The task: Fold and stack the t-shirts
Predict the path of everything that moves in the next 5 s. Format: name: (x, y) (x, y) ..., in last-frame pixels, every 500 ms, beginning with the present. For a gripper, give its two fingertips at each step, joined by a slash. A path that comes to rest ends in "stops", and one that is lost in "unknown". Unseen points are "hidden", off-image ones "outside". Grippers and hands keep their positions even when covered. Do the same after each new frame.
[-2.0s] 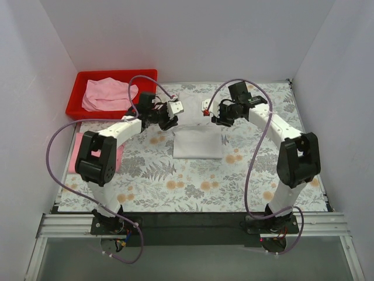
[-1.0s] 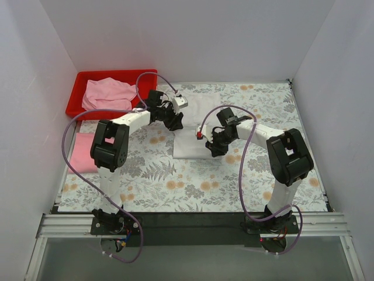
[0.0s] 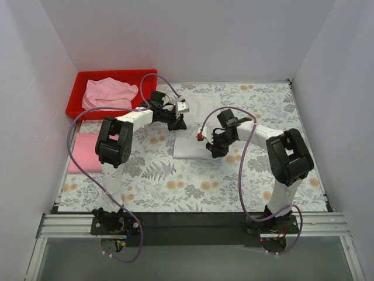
white t-shirt: (198, 126) (198, 126) (198, 126) (198, 126) (198, 126) (199, 124) (199, 141) (197, 160) (195, 154) (195, 147) (195, 144)
robot's left gripper: (187, 128)/(187, 129) (181, 119)/(184, 128) (174, 128)/(177, 139) (179, 148)/(181, 159) (178, 154)/(178, 156) (179, 144)/(180, 145) (177, 154)/(177, 156) (174, 149)/(174, 151) (174, 132)/(174, 133) (175, 127)/(175, 128) (170, 121)/(172, 125)
robot's right gripper: (213, 157)/(213, 154) (214, 157)/(214, 152) (215, 151)/(216, 144) (220, 163)/(220, 157) (219, 157)/(219, 156) (219, 150)/(219, 150) (226, 161)/(226, 161) (226, 157)/(226, 157) (222, 139)/(222, 139) (220, 130)/(220, 130) (220, 127)/(220, 119)

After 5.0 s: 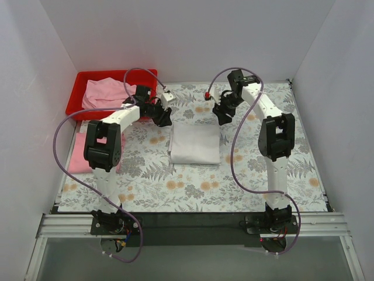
robot's left gripper: (169, 120)/(172, 124) (166, 136)/(173, 138) (170, 155)/(174, 155) (170, 163)/(171, 163) (176, 148)/(179, 148) (180, 163)/(183, 161) (179, 144)/(181, 143) (178, 135)/(181, 133) (174, 123)/(178, 121) (145, 134)/(152, 129) (141, 145)/(149, 138)
robot's right gripper: (220, 125)/(221, 117) (215, 139)/(218, 134) (209, 153)/(212, 151) (210, 163)/(214, 161) (205, 148)/(207, 146) (198, 165)/(201, 165) (202, 142)/(204, 141) (202, 139)/(205, 138) (205, 129)/(208, 128) (178, 153)/(181, 145) (176, 173)/(178, 165)

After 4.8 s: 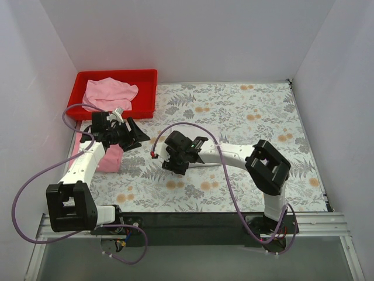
white t-shirt: (195, 147) (195, 147) (194, 148) (192, 149) (188, 151) (174, 152) (151, 147) (126, 141) (119, 143) (112, 145) (106, 147)
robot's left gripper: (141, 144)/(149, 138) (142, 148)/(150, 142) (150, 155)/(161, 145) (166, 155)/(176, 143) (173, 153)/(178, 145) (169, 153)/(170, 152) (143, 150)/(144, 150) (122, 133)/(124, 133) (112, 134)/(114, 134) (104, 135)/(106, 134) (96, 141)/(98, 140)
robot's right gripper: (176, 172)/(178, 164) (177, 166)/(177, 166) (176, 160)/(176, 160) (173, 160)/(173, 160) (169, 159)/(169, 159) (163, 164)/(165, 155) (175, 158)/(179, 141) (181, 158)/(185, 142) (181, 159)/(185, 143) (181, 160)/(185, 145) (181, 162)/(185, 147)

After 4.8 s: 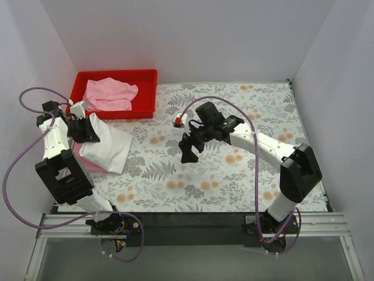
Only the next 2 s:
white t-shirt: (107, 146) (104, 149) (102, 152) stops
robot's left gripper: (99, 140)/(100, 140) (93, 147)/(95, 147) (76, 149)/(91, 148) (82, 126)/(100, 128) (154, 130)/(170, 136)
robot's right gripper: (181, 161)/(185, 146) (181, 162)/(185, 147) (183, 163)/(186, 148) (214, 144)/(222, 133) (238, 153)/(252, 146)

